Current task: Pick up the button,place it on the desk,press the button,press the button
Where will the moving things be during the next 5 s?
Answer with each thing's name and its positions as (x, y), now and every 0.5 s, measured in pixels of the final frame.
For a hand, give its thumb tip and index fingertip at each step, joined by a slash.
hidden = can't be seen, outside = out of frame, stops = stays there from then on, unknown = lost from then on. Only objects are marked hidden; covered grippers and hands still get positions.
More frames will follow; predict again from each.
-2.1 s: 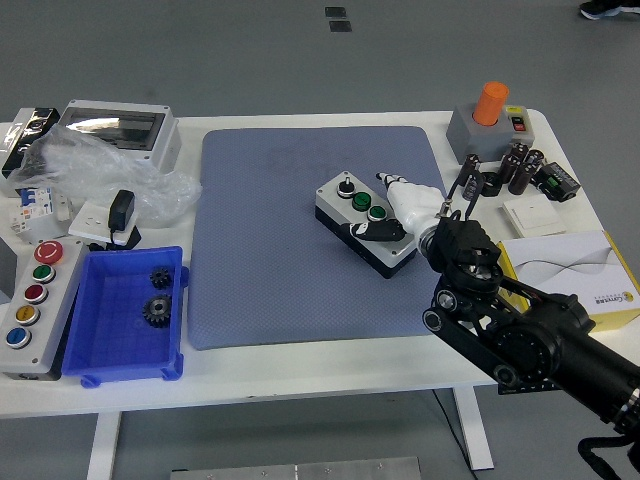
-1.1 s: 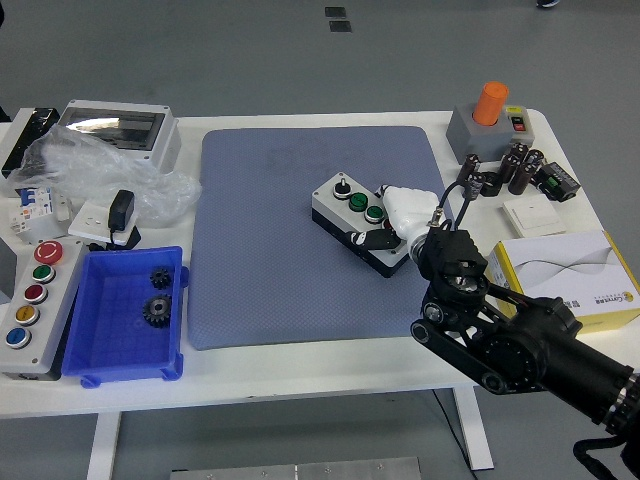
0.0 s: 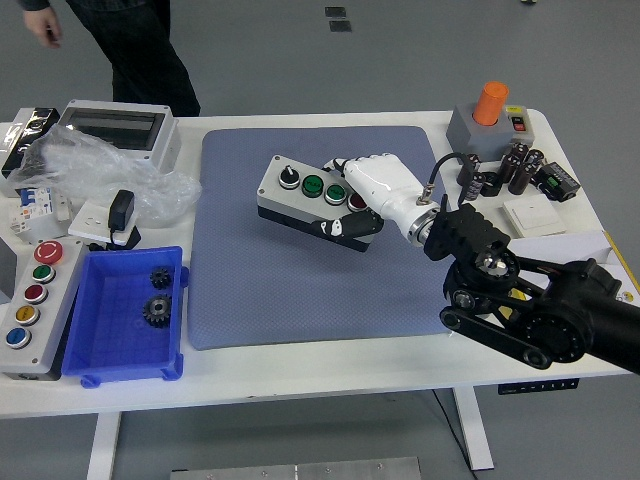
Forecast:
grey four-button control box: (318, 203) (310, 243) (324, 228) (328, 234) (326, 240) (327, 242) (329, 240) (335, 240) (336, 236) (337, 240) (339, 241)
white and black robot hand: (312, 225)/(325, 167) (313, 267)/(303, 209) (325, 250)/(317, 194) (328, 255)/(320, 201) (327, 261)/(318, 207) (327, 263)/(319, 209) (330, 262)/(320, 208) (340, 260)/(322, 209) (341, 256)/(324, 205) (339, 259)/(329, 207) (335, 259)/(331, 208)
human hand on the left: (60, 38)/(56, 47) (243, 85)/(227, 88) (204, 81)/(202, 97) (151, 87)/(143, 99) (149, 84)/(148, 97) (146, 86)/(145, 99) (151, 88)/(149, 100) stops

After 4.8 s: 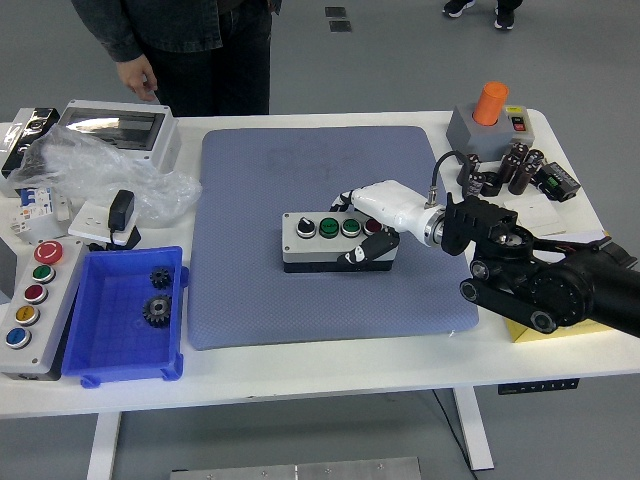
white and black robot hand: (337, 260)/(331, 208) (331, 258)/(330, 208) (324, 245)/(325, 196) (343, 210)/(349, 157) (401, 196)/(421, 142) (390, 237)/(394, 173) (389, 251)/(376, 198) (387, 266)/(383, 212) (386, 274)/(386, 219) (383, 274)/(382, 220) (374, 217)/(371, 157)
human hand on the left: (155, 87)/(153, 99) (156, 86)/(153, 99) (152, 75)/(148, 86) outside outside outside outside outside outside outside outside
human hand on the right: outside outside outside (210, 62)/(217, 73) (133, 28)/(146, 37) outside outside outside outside outside outside

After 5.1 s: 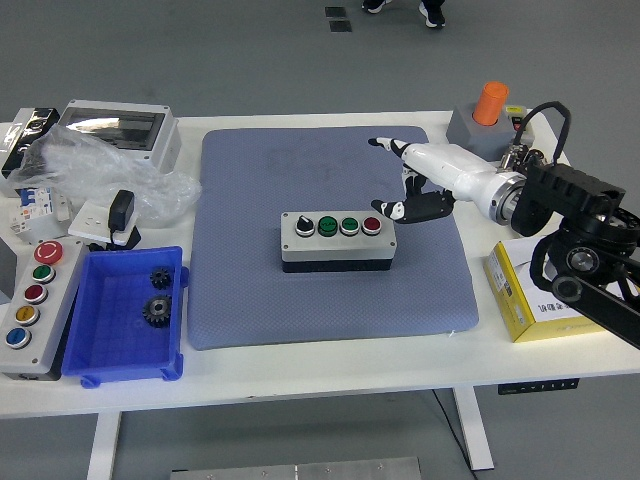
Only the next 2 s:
white and black robot hand: (372, 203)/(368, 141) (369, 181)/(380, 114) (375, 168)/(394, 109) (409, 138)/(425, 95) (467, 107)/(485, 64)

